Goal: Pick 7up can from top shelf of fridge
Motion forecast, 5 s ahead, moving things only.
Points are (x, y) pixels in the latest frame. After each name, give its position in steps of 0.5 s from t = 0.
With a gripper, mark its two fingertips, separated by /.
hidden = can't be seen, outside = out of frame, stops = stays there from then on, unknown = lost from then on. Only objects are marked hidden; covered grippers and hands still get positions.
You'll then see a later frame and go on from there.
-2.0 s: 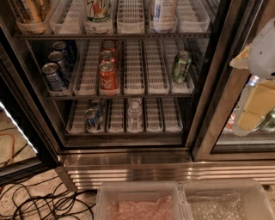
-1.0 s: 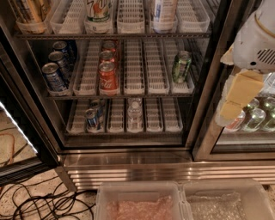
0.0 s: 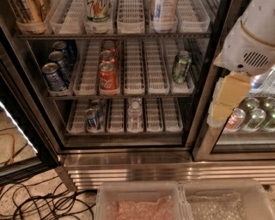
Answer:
gripper with yellow fingers: (214, 124)/(215, 62) (181, 113)/(196, 56) (151, 100)/(174, 47) (146, 102)/(169, 49) (123, 106)/(149, 56) (103, 101)/(133, 54) (99, 95)/(130, 52) (94, 71)/(128, 37) (95, 52)/(131, 23) (92, 45)/(129, 19) (85, 40)/(123, 19)

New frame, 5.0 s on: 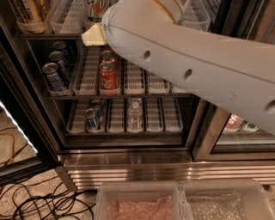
gripper with yellow fingers: (85, 40)/(123, 19) (84, 30)/(122, 14) (82, 20)/(121, 9) (82, 14)/(120, 5) (82, 13)/(120, 4) (82, 10)/(119, 4) (83, 6)/(118, 3) (85, 5)/(114, 3) (86, 5)/(112, 3) outside outside

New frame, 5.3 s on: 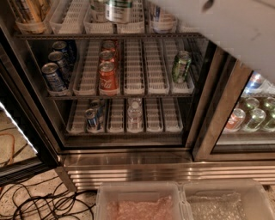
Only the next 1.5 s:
white and green 7up can: (119, 5) (116, 21) (114, 37) (112, 47)

